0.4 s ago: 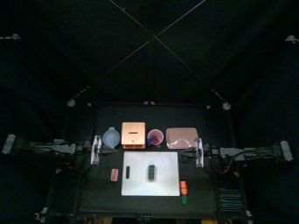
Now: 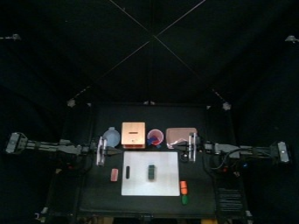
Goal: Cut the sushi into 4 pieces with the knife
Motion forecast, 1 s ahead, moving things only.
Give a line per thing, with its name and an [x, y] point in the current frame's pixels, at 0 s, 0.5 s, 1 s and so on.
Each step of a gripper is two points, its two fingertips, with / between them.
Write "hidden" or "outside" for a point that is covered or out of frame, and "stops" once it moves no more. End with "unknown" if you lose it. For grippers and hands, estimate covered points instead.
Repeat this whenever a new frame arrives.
right gripper: [172, 147]/[172, 149] [157, 146]/[156, 149] [149, 143]/[148, 149]

